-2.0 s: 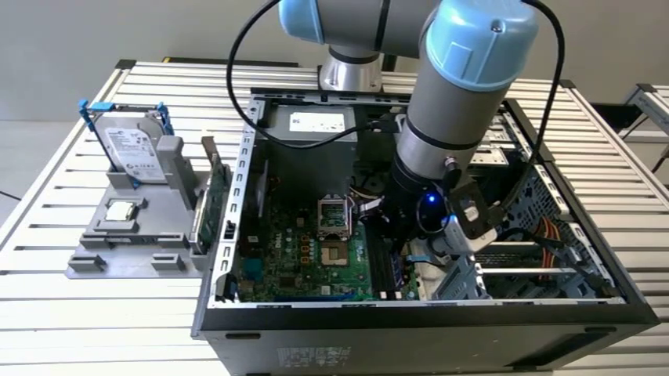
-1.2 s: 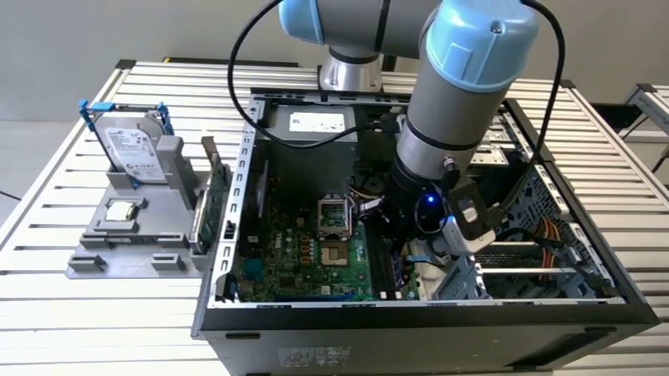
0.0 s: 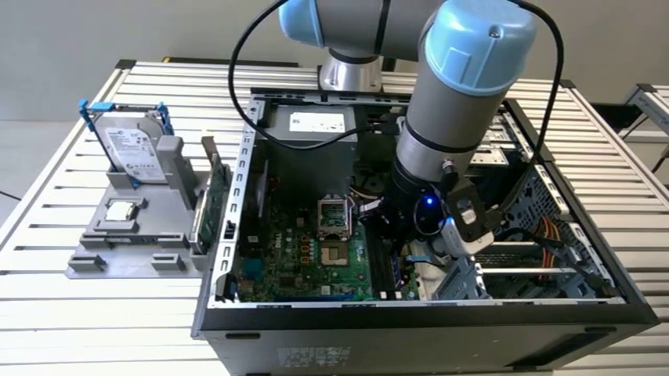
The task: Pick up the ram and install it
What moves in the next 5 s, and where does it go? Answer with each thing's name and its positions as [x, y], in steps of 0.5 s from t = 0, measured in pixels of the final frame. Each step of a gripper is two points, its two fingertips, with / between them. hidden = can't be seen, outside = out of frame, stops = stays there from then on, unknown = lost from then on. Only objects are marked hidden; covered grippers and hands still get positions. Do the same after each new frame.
gripper: [393, 250]/[393, 250] [393, 250]/[393, 250] [393, 250]/[393, 250] [393, 250]/[393, 250] [392, 250]/[392, 250] [423, 246]/[365, 244] [424, 245]/[366, 242] [428, 238]/[368, 236] [429, 235]/[368, 233] [397, 240]/[397, 240] [397, 240]/[397, 240]

